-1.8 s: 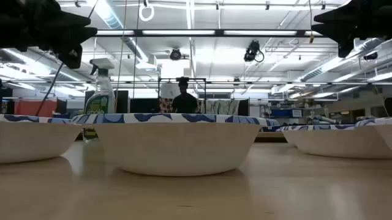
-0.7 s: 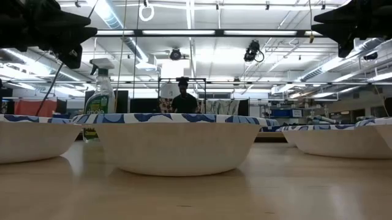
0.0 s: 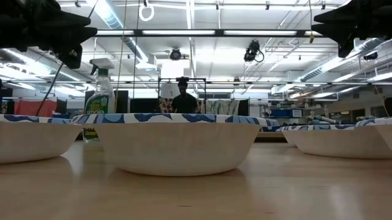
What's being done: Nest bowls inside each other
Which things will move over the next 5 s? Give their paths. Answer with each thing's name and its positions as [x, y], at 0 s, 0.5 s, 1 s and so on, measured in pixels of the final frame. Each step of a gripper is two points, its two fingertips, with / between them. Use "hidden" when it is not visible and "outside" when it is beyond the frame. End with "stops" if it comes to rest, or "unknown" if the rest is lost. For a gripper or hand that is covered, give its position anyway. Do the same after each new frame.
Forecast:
robot's left gripper: [95, 31]/[89, 22] [96, 28]/[90, 19] [96, 18]/[89, 9] [102, 26]/[98, 16] [120, 45]/[119, 37] [121, 67]/[121, 59] [121, 67]/[120, 62] [128, 64]/[129, 62] [130, 69]/[131, 66] stops
robot's right gripper: [312, 21]/[310, 29] [312, 21]/[310, 29] [313, 12]/[311, 21] [305, 23]/[304, 31] [283, 65]/[286, 68] [249, 79]/[251, 84] [236, 97]/[241, 100] [262, 109]/[267, 109] [302, 122]/[303, 123] [303, 130]/[303, 129] [311, 138]/[311, 137]

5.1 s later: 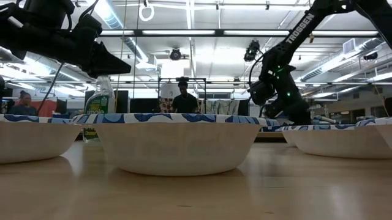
blue-patterned paper bowl: [312, 136] [301, 136] [291, 136] [281, 136] [271, 136] [271, 136] [263, 134] [247, 120] [235, 98] [199, 80] [168, 75]
robot's left gripper: [130, 71]/[130, 68] [129, 66]/[130, 63] [127, 63]/[128, 60] [127, 64]/[128, 61] [126, 67]/[127, 64] [127, 67]/[127, 64] [127, 67]/[127, 64] [126, 66]/[127, 63] [125, 62]/[126, 59] [123, 54]/[124, 51] [123, 27]/[121, 20]
robot's right gripper: [310, 138]/[309, 138] [302, 135]/[302, 136] [267, 114]/[267, 116] [263, 114]/[264, 116] [265, 124]/[266, 127] [268, 135]/[269, 135] [267, 133]/[267, 133] [250, 116]/[250, 118] [243, 107]/[244, 110] [207, 87]/[208, 91] [185, 75]/[186, 78]

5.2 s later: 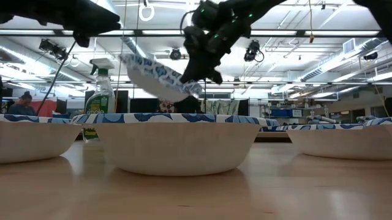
blue-patterned paper bowl: [347, 141] [347, 141] [347, 141] [347, 141] [347, 141] [347, 141] [346, 137] [347, 133] [349, 139] [349, 132] [347, 139]
robot's left gripper: [120, 26]/[119, 20] [116, 23]/[115, 15] [117, 22]/[116, 14] [116, 20]/[114, 12] [116, 23]/[114, 15] [119, 24]/[117, 16] stops
robot's right gripper: [181, 82]/[183, 84] [176, 113]/[179, 115] [175, 110]/[185, 118] [199, 74]/[207, 83] [205, 98]/[211, 101] [267, 94]/[263, 96] [311, 120]/[301, 121] [315, 123]/[304, 123] [319, 124]/[306, 125] [328, 128]/[314, 129] [328, 121]/[319, 124]

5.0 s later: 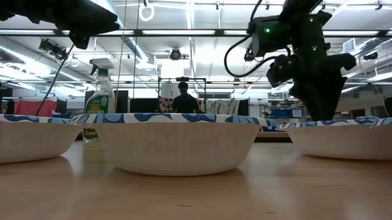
blue-patterned paper bowl: [347, 139] [344, 140] [340, 141] [322, 140] [305, 140] [305, 140] [304, 140] [294, 136] [280, 131] [244, 96] [208, 74]
robot's right gripper: [328, 121]/[319, 124] [339, 142]/[330, 143] [324, 141]/[321, 142] [281, 114]/[281, 117] [277, 112]/[277, 115] [282, 116]/[278, 119] [294, 133]/[290, 135] [290, 132]/[289, 133] [273, 118]/[273, 119] [262, 101]/[263, 104] [224, 76]/[224, 79]

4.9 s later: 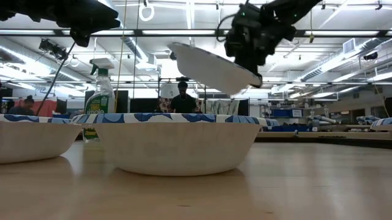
blue-patterned paper bowl: [214, 68] [183, 95] hidden hidden hidden hidden hidden hidden hidden hidden hidden
robot's left gripper: [119, 24]/[117, 15] [122, 26]/[120, 18] [121, 26]/[120, 18] [117, 30]/[114, 21] [115, 48]/[112, 37] [116, 44]/[112, 33] [116, 44]/[112, 33] [116, 44]/[112, 33] [116, 44]/[112, 33] [113, 43]/[109, 30] [114, 43]/[109, 31]
robot's right gripper: [228, 78]/[229, 81] [197, 93]/[198, 96] [212, 85]/[217, 95] [293, 81]/[293, 98] [383, 95]/[354, 109] outside/[373, 118] outside outside outside/[386, 123] outside/[378, 122] outside/[378, 145]

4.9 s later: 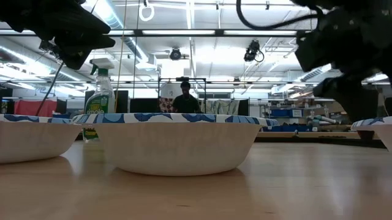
blue-patterned paper bowl: [382, 132] [383, 127] [384, 123] [307, 64] [198, 67] hidden hidden hidden hidden hidden [170, 134]
blue-patterned paper bowl: [176, 143] [176, 143] [176, 143] [176, 143] [176, 143] [176, 143] [176, 143] [176, 143] [181, 143] [192, 132] [207, 112]
robot's left gripper: [114, 43]/[109, 30] [114, 43]/[109, 31] [114, 43]/[109, 31] [114, 39]/[110, 27] [119, 18]/[114, 3] [111, 10]/outside [111, 10]/outside [110, 17]/[103, 2] stops
robot's right gripper: outside/[372, 139] outside outside [296, 76]/[293, 81] [207, 79]/[207, 82] [195, 107]/[196, 110] [195, 99]/[203, 110] [211, 79]/[214, 92] [244, 118]/[254, 137] [244, 128]/[252, 145] [252, 139]/[254, 143]

